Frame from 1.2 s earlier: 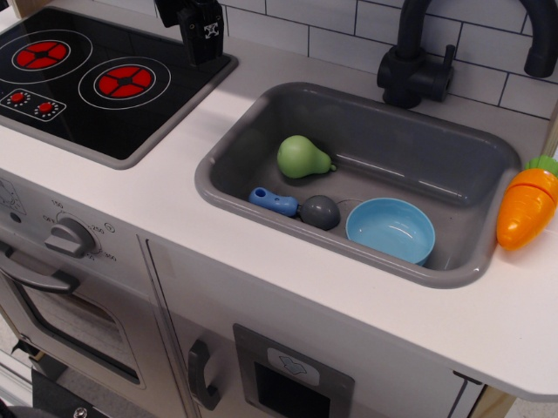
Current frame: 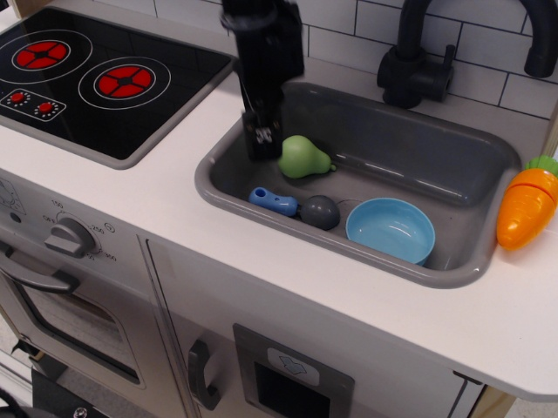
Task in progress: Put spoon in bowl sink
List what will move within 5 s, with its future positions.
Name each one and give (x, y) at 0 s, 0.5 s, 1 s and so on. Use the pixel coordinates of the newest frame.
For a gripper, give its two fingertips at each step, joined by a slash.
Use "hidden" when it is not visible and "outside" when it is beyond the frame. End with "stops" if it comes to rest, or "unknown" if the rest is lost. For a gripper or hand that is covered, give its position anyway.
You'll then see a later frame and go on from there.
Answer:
gray spoon with blue handle: (296, 207) (296, 207) (296, 206) (296, 205) (297, 210) (297, 166) (313, 155) (340, 181) (360, 213) (371, 226) (381, 233)
black robot gripper: (265, 159)/(248, 115) (282, 197)/(271, 154) (285, 220)/(276, 184) (285, 222)/(278, 192) (282, 218)/(280, 202) (283, 179)/(278, 163) (300, 170)/(294, 153) (328, 195)/(320, 179) (347, 227)/(340, 210) (361, 227)/(347, 198) (369, 193)/(347, 153)

